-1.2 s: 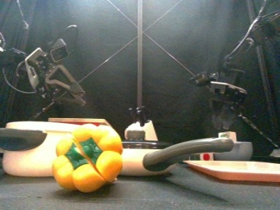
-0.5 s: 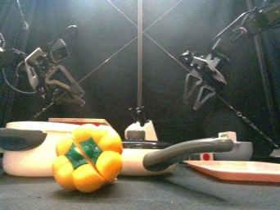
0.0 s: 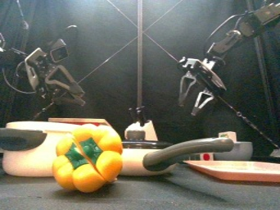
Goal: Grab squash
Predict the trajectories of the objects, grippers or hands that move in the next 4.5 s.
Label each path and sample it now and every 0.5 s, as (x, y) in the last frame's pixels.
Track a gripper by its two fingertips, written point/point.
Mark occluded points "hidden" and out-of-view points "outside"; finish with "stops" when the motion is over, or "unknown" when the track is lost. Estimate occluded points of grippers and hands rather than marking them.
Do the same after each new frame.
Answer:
yellow toy bell pepper: (87, 158) (87, 158) (87, 158) (87, 158) (87, 158) (87, 158) (87, 158) (87, 158) (101, 158) (113, 158)
left gripper: (84, 94)/(84, 104) (82, 96)/(83, 106) (81, 98)/(82, 108) (80, 98)/(80, 109) (78, 98)/(79, 109) stops
right gripper: (181, 105)/(193, 115) (177, 104)/(188, 116) (169, 100)/(178, 113) (152, 106)/(159, 114) (129, 113)/(134, 116) (113, 125)/(121, 123) (102, 141)/(116, 134) (92, 156)/(110, 145) (89, 176)/(108, 156) (91, 173)/(106, 160)

